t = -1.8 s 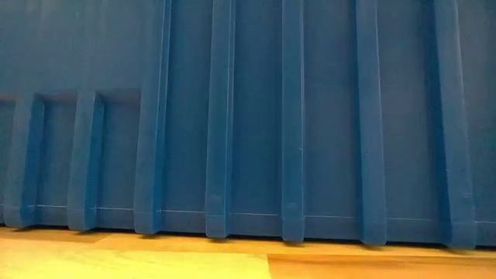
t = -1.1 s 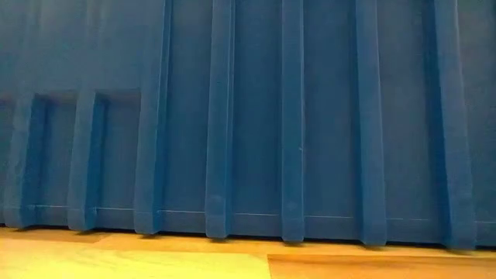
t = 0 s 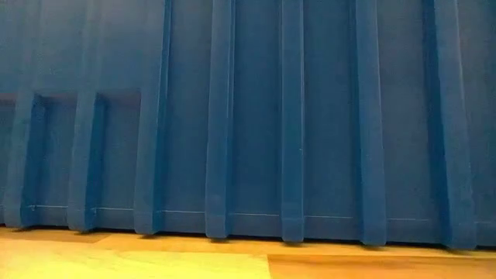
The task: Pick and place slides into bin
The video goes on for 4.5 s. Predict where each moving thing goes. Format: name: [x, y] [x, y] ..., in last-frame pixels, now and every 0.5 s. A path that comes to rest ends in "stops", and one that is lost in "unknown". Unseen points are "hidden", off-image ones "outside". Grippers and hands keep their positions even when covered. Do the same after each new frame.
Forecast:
blue plastic bin: [248, 119] [246, 120] [244, 120] [242, 120] [238, 120] stops

